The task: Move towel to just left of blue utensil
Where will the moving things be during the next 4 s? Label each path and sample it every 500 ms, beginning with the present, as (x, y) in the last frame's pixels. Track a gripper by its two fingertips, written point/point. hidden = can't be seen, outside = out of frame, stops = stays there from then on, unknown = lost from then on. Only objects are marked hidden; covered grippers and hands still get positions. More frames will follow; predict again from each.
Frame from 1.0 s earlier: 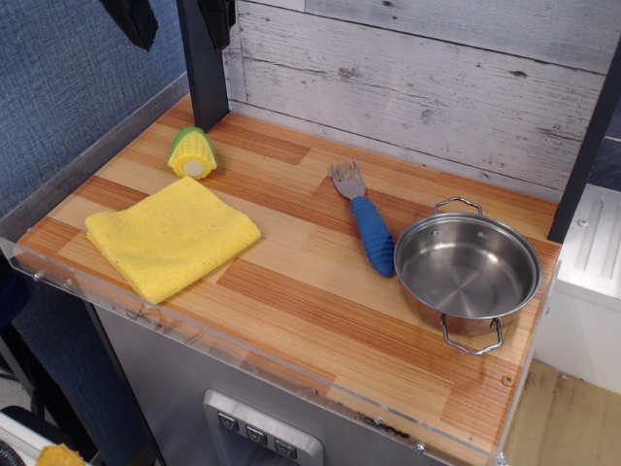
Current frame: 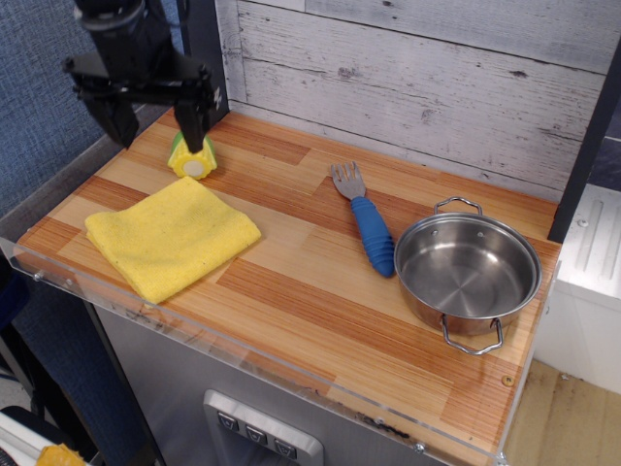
folded yellow towel: (171, 239) (171, 239) (171, 239) (182, 236) (224, 248) (265, 272) (290, 286) stops
black robot gripper: (126, 146)/(196, 151) (121, 199)/(187, 208) (126, 223)/(190, 234) (143, 225)/(206, 236) (185, 234)/(246, 248) (228, 256)/(290, 277) (248, 246)/(313, 270) (234, 189)/(305, 208) (221, 132)/(297, 146)

